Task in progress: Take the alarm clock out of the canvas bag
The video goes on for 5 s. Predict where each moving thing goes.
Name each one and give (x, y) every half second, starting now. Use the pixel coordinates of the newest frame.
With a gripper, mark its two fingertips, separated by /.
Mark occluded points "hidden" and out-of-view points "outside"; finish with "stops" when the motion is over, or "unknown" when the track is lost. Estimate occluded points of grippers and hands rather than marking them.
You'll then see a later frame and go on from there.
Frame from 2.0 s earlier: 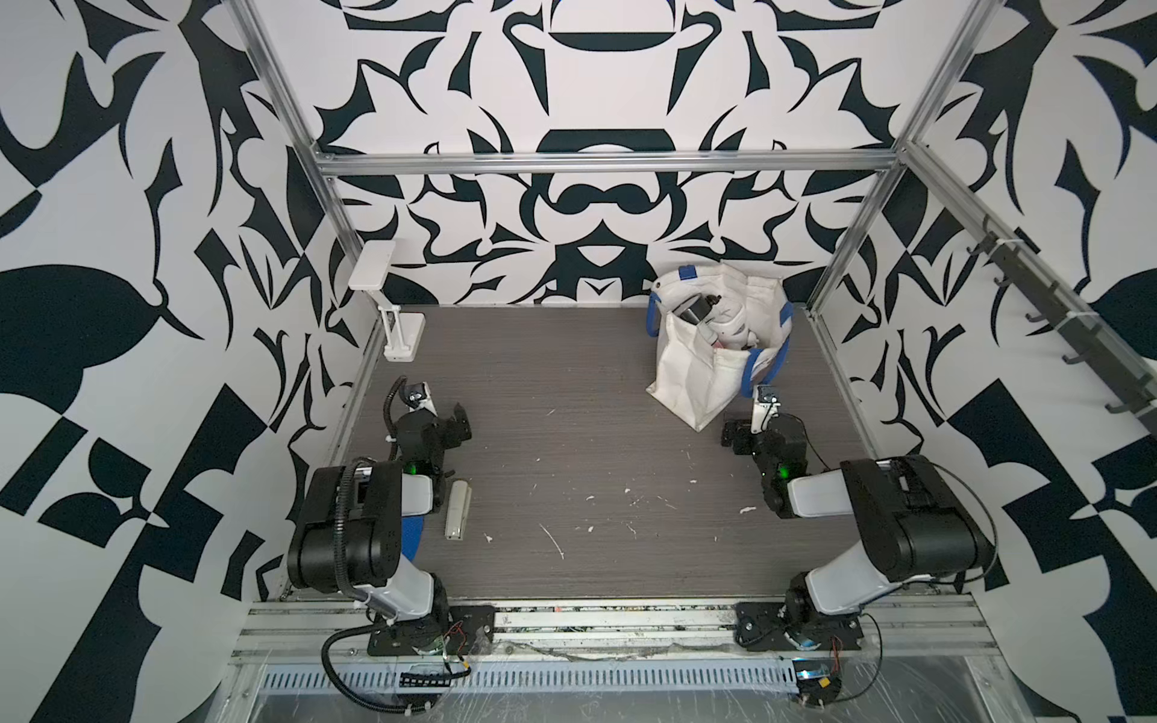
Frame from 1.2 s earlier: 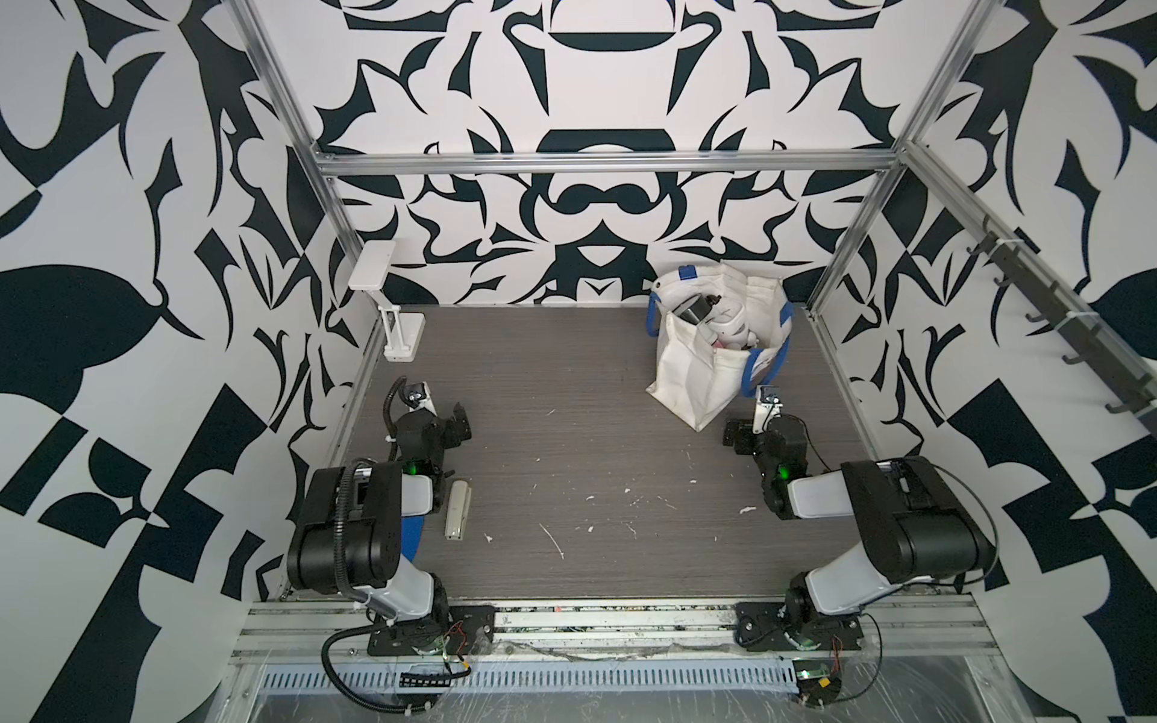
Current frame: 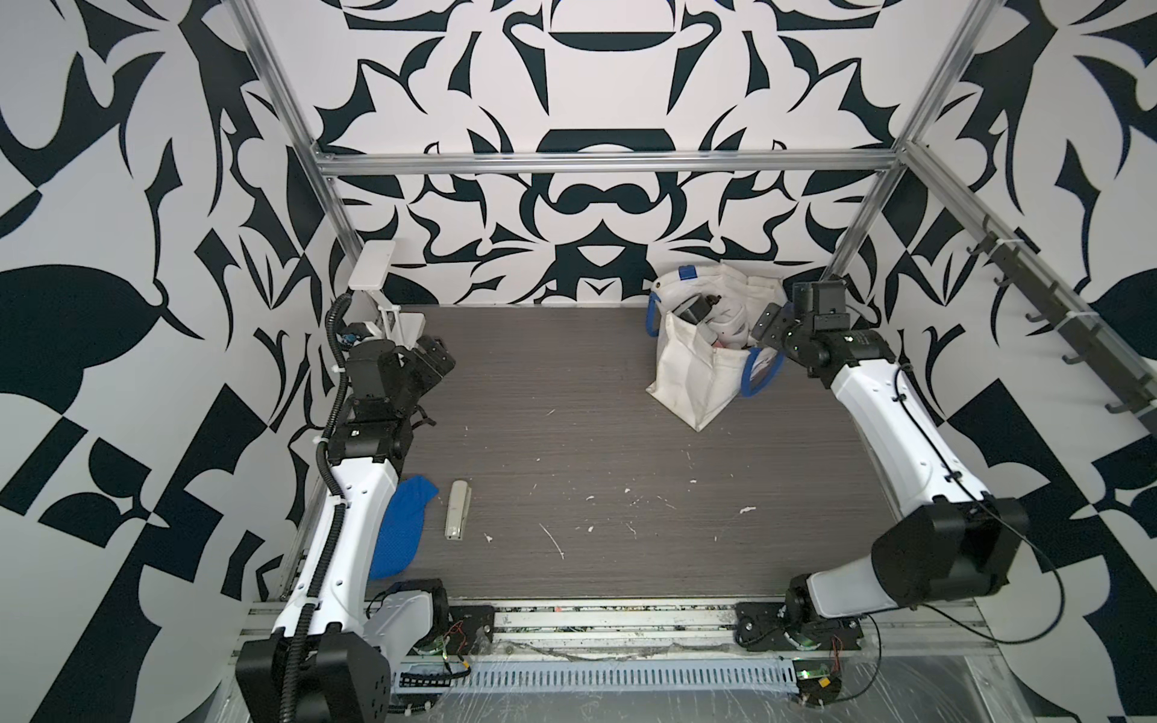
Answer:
white canvas bag with blue handles: (718, 343) (716, 343) (704, 343) (686, 361) (674, 377) (670, 388) (666, 398) (663, 405) (638, 405) (600, 403) (597, 406)
black alarm clock: (696, 311) (696, 311) (693, 310) (682, 327) (671, 344) (668, 353) (665, 363) (663, 369) (627, 372) (580, 376) (585, 382)
round silver alarm clock: hidden hidden (697, 335) (682, 350) (665, 367) (664, 378) (662, 388) (662, 394) (629, 405) (577, 403) (578, 408)
white alarm clock: (729, 322) (729, 322) (722, 321) (711, 340) (699, 359) (697, 370) (695, 382) (694, 389) (665, 392) (611, 387) (608, 391)
pink alarm clock: (720, 345) (720, 345) (711, 348) (690, 370) (666, 389) (667, 399) (668, 410) (669, 418) (633, 427) hidden hidden
left gripper: (434, 336)/(452, 360) (452, 333)/(463, 358) (497, 302)/(500, 327) (548, 280)/(546, 303) (587, 286)/(583, 304) (609, 301)/(604, 319) (631, 316)/(624, 334) (638, 333)/(633, 342) (598, 336)/(595, 345) (553, 363)/(550, 371) (549, 369)/(545, 377)
right gripper: (750, 336)/(768, 307) (741, 345)/(756, 320) (730, 358)/(741, 340) (698, 383)/(703, 373) (670, 409)/(675, 400) (676, 427)/(680, 418) (682, 446)/(686, 437) (687, 455)/(691, 446) (682, 446)/(685, 437) (658, 421)/(663, 414) (660, 368)/(663, 361)

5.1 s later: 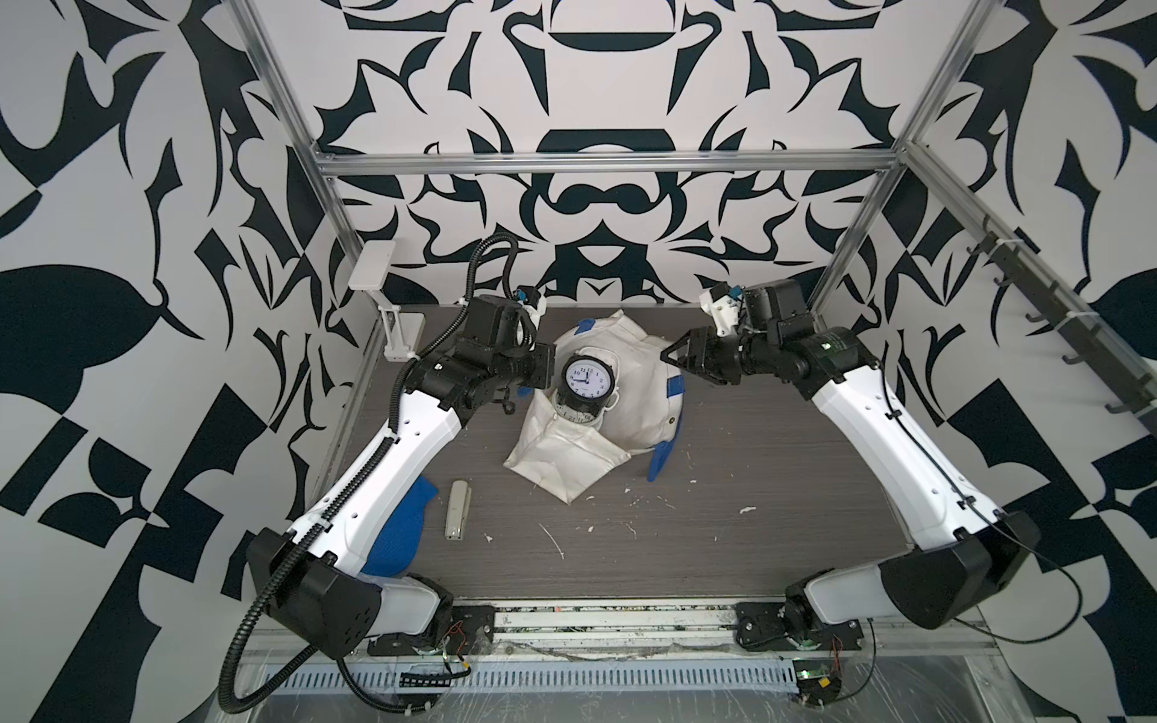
white canvas bag with blue handles: (597, 407) (593, 414) (593, 414) (592, 411) (588, 407) (585, 406) (582, 406) (580, 404) stops
black alarm clock: (586, 383) (631, 423) (629, 423) (628, 421) (623, 413) (619, 412) (616, 413) (613, 411) (610, 409) (609, 407) (601, 400)
round silver alarm clock: (578, 408) (604, 419) (602, 419) (601, 418) (596, 412) (592, 410) hidden hidden hidden hidden hidden
white alarm clock: (607, 392) (598, 383) (598, 383) (597, 382) (590, 380) (585, 378) (582, 377) (580, 377) (577, 376) (575, 376) (568, 374)
pink alarm clock: hidden (575, 408) (573, 408) (570, 408) (565, 406) (565, 402) (564, 401) (562, 400) (559, 400) stops
right gripper: (660, 358)/(663, 351) (631, 380)/(633, 372) (635, 386)/(639, 378) (622, 391)/(629, 377) (607, 385)/(616, 371) (600, 385)/(611, 369) (604, 389)/(612, 372) (612, 393)/(614, 374) stops

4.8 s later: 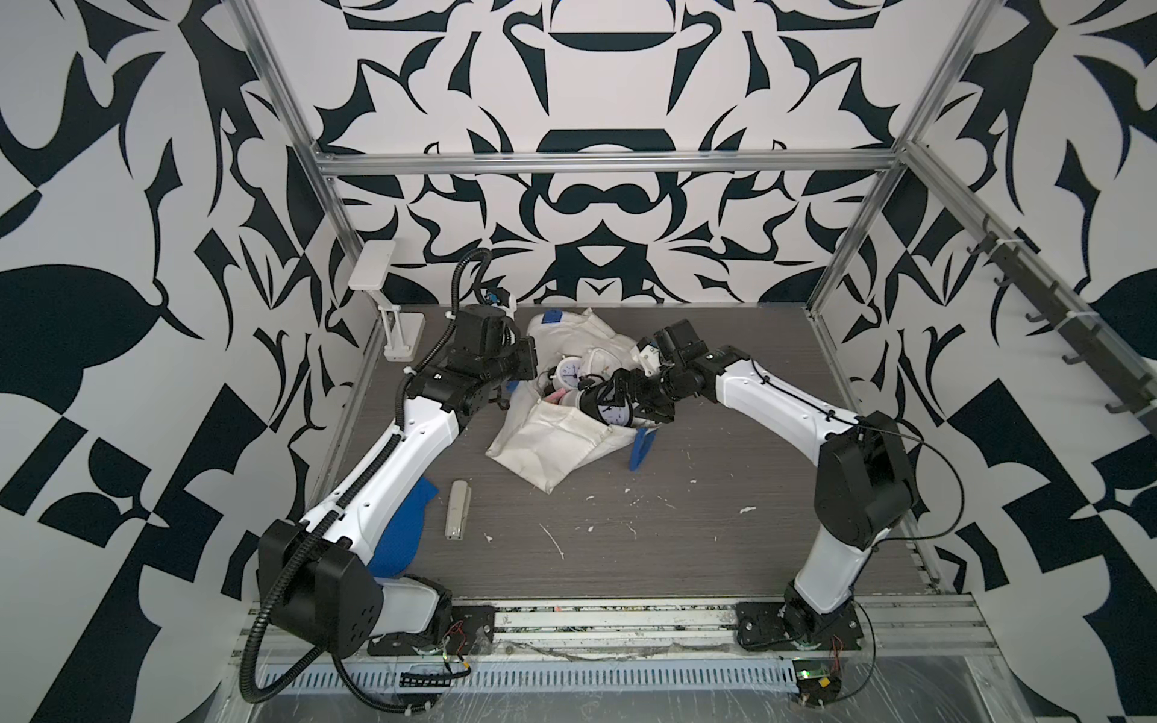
black alarm clock: (606, 403) (594, 397) (590, 399) (594, 406) (596, 413) (587, 424) (579, 432) (583, 430) (585, 431) (575, 447) (571, 455)
white alarm clock: (569, 374) (566, 373) (564, 372) (564, 372) (564, 374) (569, 379) (573, 383) (573, 384) (575, 386) (580, 395) (583, 400)
pink alarm clock: (555, 396) (551, 395) (551, 394) (553, 394) (552, 395) (551, 403) (551, 410) (551, 410) (551, 411) (550, 416) (550, 420)
right gripper: (616, 398)/(613, 376) (610, 394)/(606, 364) (606, 390)/(595, 365) (598, 391)/(586, 374) (581, 400)/(577, 388) (581, 410)/(577, 401) (584, 419)/(577, 411) (579, 427)/(566, 413) (581, 438)/(566, 419) (587, 446)/(575, 437) (581, 451)/(569, 445)

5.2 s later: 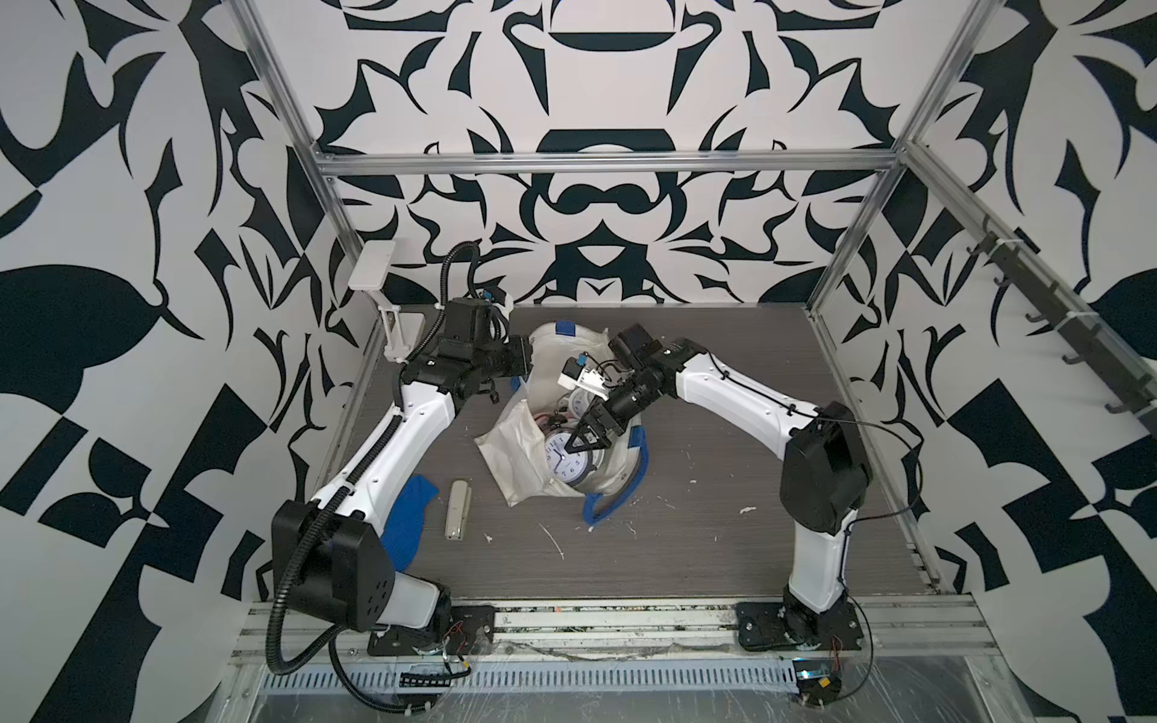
black alarm clock: (571, 457) (575, 463) (568, 469) (565, 472) (572, 475) (588, 449) (628, 375) (701, 352) (689, 382) stops
white alarm clock: (584, 401) (584, 403) hidden hidden hidden hidden (604, 419) stops
right gripper: (577, 452)/(564, 446) (571, 455)/(551, 445) (572, 454)/(557, 445) (569, 457)/(554, 446) (562, 464)/(547, 450) (581, 433)/(570, 421) (635, 357)/(631, 345) (716, 341)/(711, 328) (705, 373)/(702, 360) stops

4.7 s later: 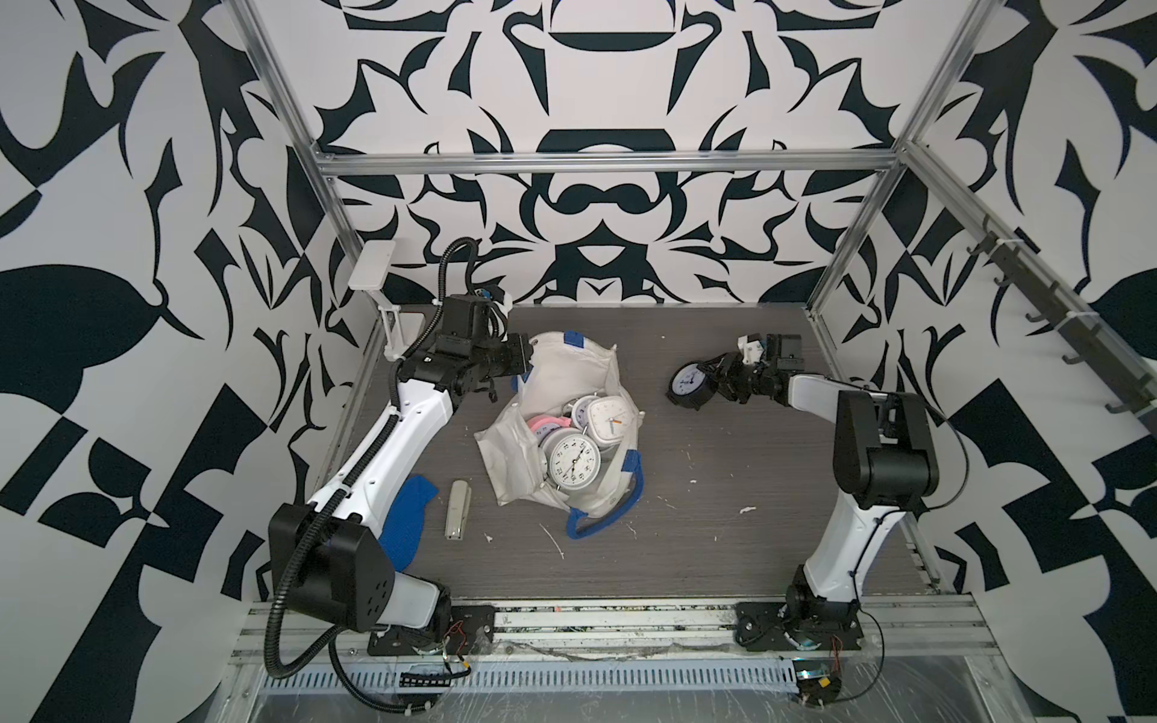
right gripper: (707, 376)/(703, 363) (717, 378)/(712, 364) (727, 383)/(720, 367) (737, 395)/(726, 373) (744, 363)/(729, 341) (680, 342)/(681, 315) (607, 386)/(617, 357) (577, 431)/(583, 406) (572, 443)/(577, 416) (567, 455)/(571, 427) (567, 463)/(571, 435)

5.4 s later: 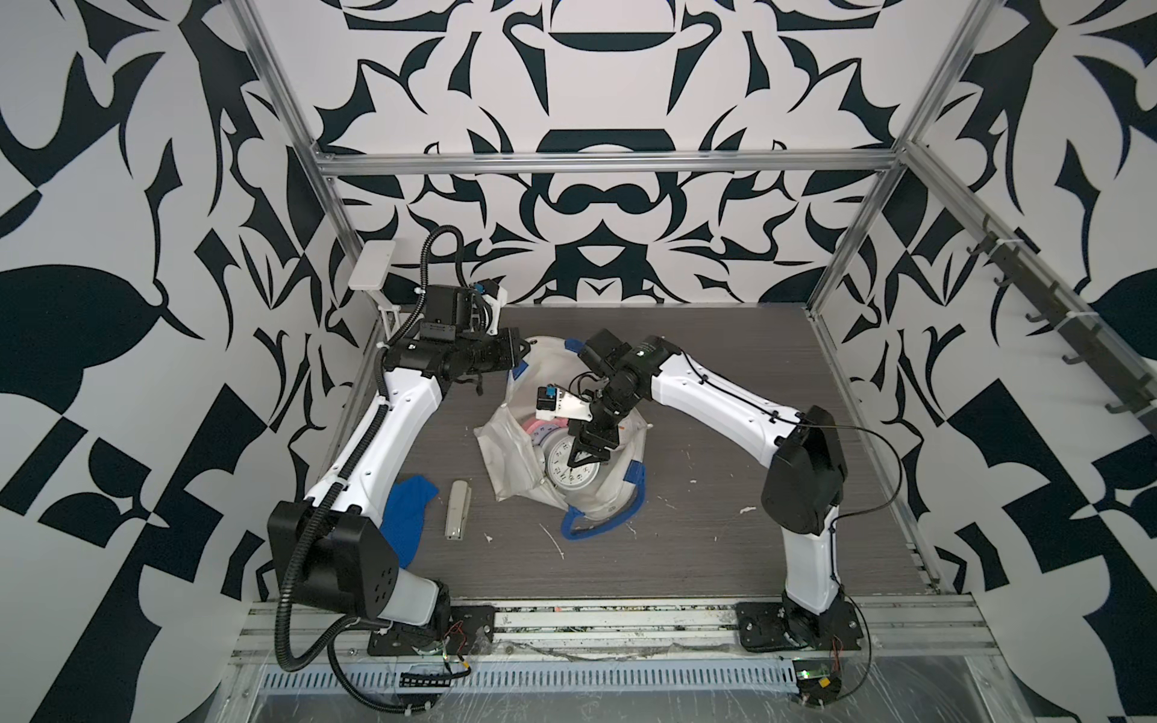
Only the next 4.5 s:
right gripper: (569, 466)/(573, 439) (568, 457)/(571, 430) (566, 447)/(569, 421) (564, 442)/(567, 416) (562, 453)/(566, 428) (560, 456)/(563, 431) (559, 469)/(559, 439) (566, 482)/(567, 453) (558, 466)/(562, 441) (561, 464)/(563, 436)

